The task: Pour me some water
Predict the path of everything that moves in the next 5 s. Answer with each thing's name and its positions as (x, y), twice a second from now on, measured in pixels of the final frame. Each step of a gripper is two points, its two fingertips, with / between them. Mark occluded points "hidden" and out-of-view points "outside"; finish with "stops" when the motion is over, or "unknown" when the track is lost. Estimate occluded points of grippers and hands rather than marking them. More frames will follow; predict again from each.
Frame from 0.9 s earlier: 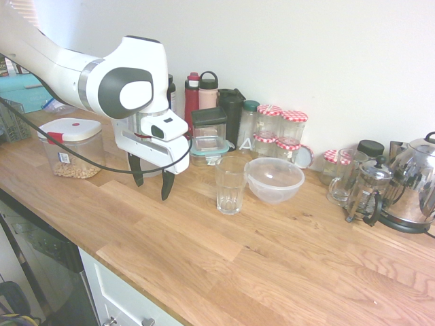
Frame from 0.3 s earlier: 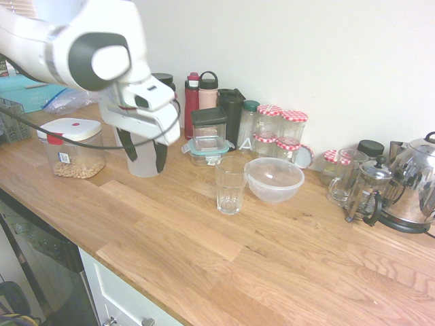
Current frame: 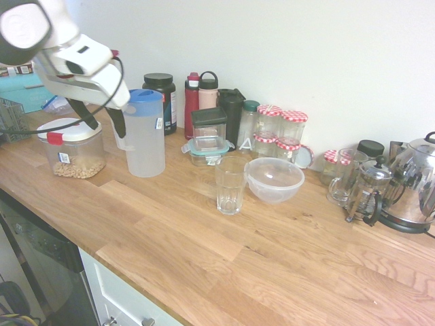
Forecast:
translucent pitcher with blue lid: (142, 133) (142, 133) (142, 133) (142, 133) (141, 132) (129, 128) (134, 147) (149, 178) (181, 188) (229, 179) (261, 174)
gripper: (120, 131)/(94, 124) (127, 129)/(103, 123) (135, 125)/(114, 120) (129, 124)/(118, 122) (126, 124)/(122, 123) (118, 124)/(116, 123) (99, 115)/(96, 115) (112, 149)/(109, 149) (190, 179)/(186, 178) (258, 152)/(254, 152) (277, 131)/(274, 132)

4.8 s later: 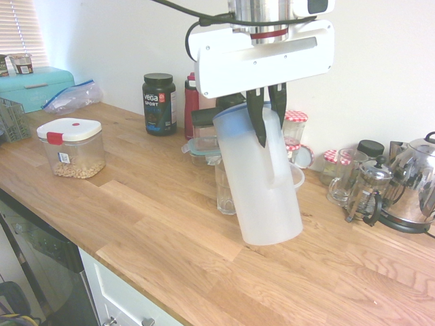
translucent pitcher with blue lid: (258, 174) (265, 174) (273, 175) (280, 175) (272, 169) (266, 164) (270, 175) (239, 177) (193, 156) (144, 128) (131, 123)
gripper: (270, 137)/(266, 138) (276, 127)/(274, 128) (276, 128)/(274, 130) (271, 129)/(268, 130) (264, 129)/(262, 131) (274, 126)/(271, 127) (282, 143)/(278, 143) (235, 165)/(231, 165) (154, 121)/(151, 120) (94, 98)/(92, 98) (117, 122)/(115, 122)

